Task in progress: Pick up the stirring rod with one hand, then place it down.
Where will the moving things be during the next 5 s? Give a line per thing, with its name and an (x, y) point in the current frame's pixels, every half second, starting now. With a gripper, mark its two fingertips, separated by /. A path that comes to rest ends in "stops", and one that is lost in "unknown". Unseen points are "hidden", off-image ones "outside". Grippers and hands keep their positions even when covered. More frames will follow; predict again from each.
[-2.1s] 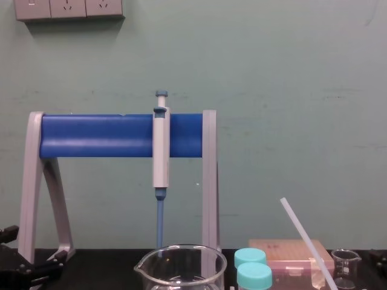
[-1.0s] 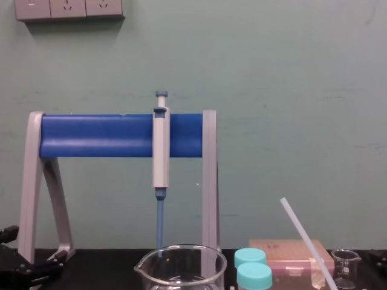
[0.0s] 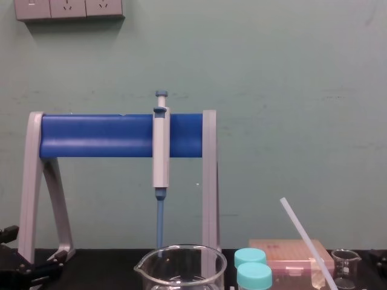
white stirring rod: (325, 273) (325, 273) (325, 273) (325, 273) (325, 273) (325, 273) (326, 273) (327, 273) (329, 273) (330, 268) (331, 261)
right black gripper: (372, 257)/(386, 243) (377, 228)/(386, 211) (346, 193)/(386, 169) (293, 210)/(331, 183) (284, 224)/(318, 203) (280, 233)/(312, 215) (280, 235)/(309, 218) (285, 232)/(306, 221) (290, 229)/(303, 223) (294, 222)/(304, 218) (296, 214)/(307, 211)

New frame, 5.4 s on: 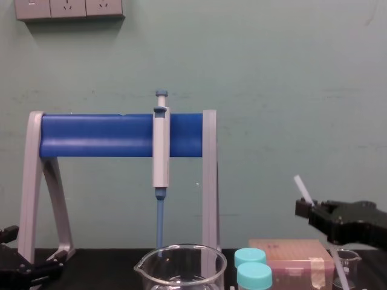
white stirring rod: (332, 256) (332, 211) (343, 187) (372, 193) (377, 200) (381, 205) stops
right black gripper: (299, 208)/(309, 205) (302, 160)/(312, 157) (316, 134)/(326, 131) (346, 142)/(357, 138) (351, 149)/(362, 145) (355, 155)/(366, 150) stops

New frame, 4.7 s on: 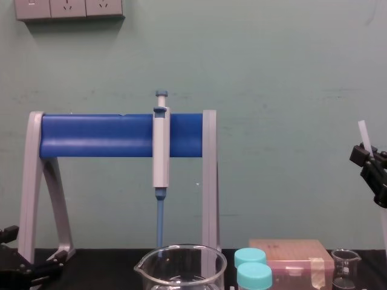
white stirring rod: (381, 205) (381, 205) (374, 201) (368, 198) (337, 203) (326, 207) (330, 213) (330, 226) (330, 237) (331, 246) (331, 254)
right black gripper: (354, 154)/(365, 150) (354, 154)/(365, 150) (350, 150)/(361, 147) (345, 147)/(357, 143) (314, 151)/(325, 145) (301, 154)/(313, 149) (305, 160)/(315, 154) (304, 172)/(314, 167) (303, 184)/(314, 178) (303, 194)/(314, 188) (302, 202)/(313, 197)

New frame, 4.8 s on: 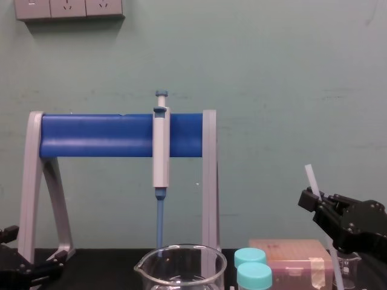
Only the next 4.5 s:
white stirring rod: (331, 251) (330, 259) (331, 259) (327, 258) (325, 273) stops
right black gripper: (303, 199)/(313, 194) (302, 207)/(312, 201) (303, 207)/(313, 201) (298, 207)/(312, 199) (289, 210)/(314, 196) (289, 208)/(321, 190) (309, 184)/(347, 170) (349, 199)/(385, 189) (361, 234)/(386, 222) (361, 234)/(386, 223)

